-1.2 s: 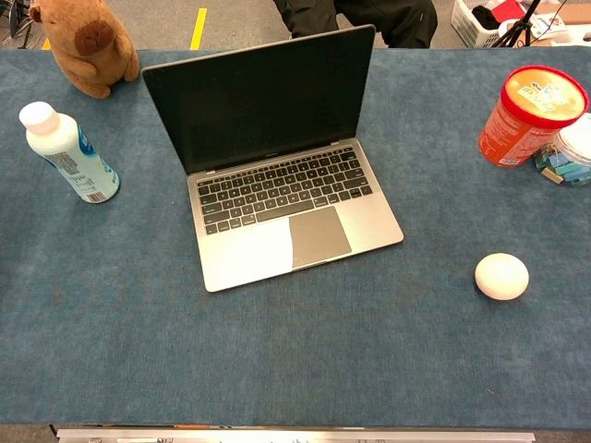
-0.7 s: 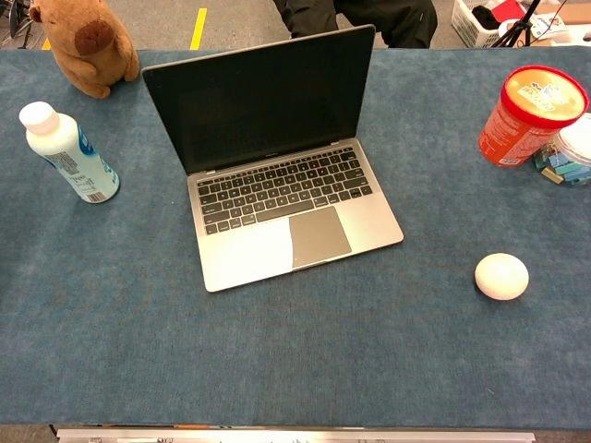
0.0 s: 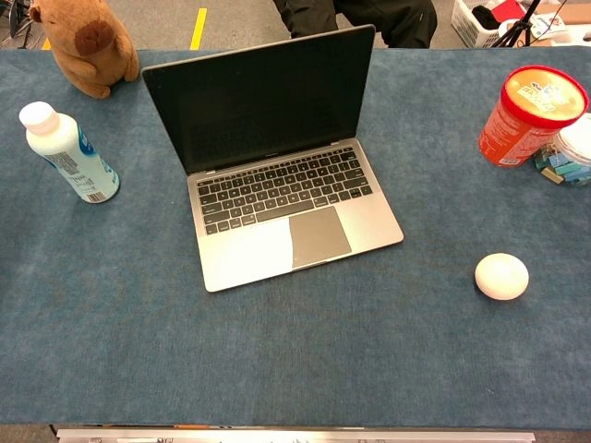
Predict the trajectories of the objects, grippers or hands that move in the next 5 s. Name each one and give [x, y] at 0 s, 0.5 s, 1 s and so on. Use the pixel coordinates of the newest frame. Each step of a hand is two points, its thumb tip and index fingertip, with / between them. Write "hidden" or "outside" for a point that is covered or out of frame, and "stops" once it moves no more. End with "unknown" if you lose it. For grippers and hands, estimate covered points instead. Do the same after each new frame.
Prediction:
white five-fingered robot hand: outside [543, 183]/[525, 97] [445, 172]/[414, 106] [368, 153]/[331, 85] [313, 82]/[284, 0] [272, 90]/[245, 2] [279, 110]/[253, 13] [286, 120]/[257, 18] [280, 111]/[252, 10] [292, 116]/[263, 10] [301, 119]/[273, 13]

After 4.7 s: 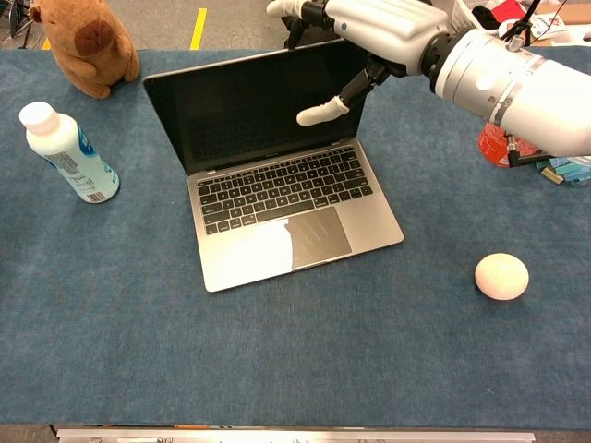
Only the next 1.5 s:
white five-fingered robot hand: [299, 119]/[269, 10] [303, 118]/[276, 16] [336, 103]/[313, 0] [467, 110]/[450, 0]

